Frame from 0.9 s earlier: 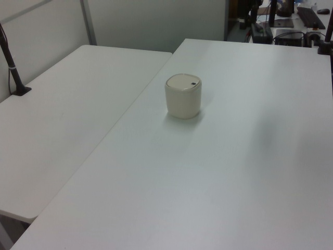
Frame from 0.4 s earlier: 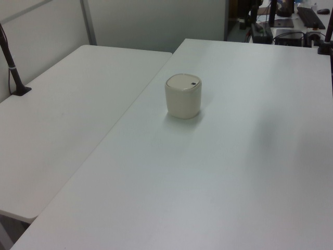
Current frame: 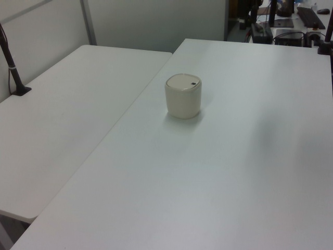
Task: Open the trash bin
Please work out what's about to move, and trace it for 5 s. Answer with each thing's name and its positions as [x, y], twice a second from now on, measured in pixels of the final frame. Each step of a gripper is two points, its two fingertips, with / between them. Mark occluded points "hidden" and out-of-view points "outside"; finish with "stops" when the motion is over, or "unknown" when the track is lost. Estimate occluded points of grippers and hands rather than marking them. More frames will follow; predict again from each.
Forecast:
cream trash bin lid: [183, 82] [183, 82] [183, 82] [183, 82] [183, 82] [183, 82] [183, 82] [183, 81] [174, 68] stops
gripper: [253, 22]/[243, 30] [251, 25]/[242, 32] [244, 31]/[241, 34] [235, 38]/[234, 39] [209, 44]/[208, 44] [192, 64]/[191, 65] [189, 82]/[188, 83] [189, 82]/[188, 83] [218, 52]/[214, 55] [247, 37]/[240, 46] [253, 29]/[249, 37]

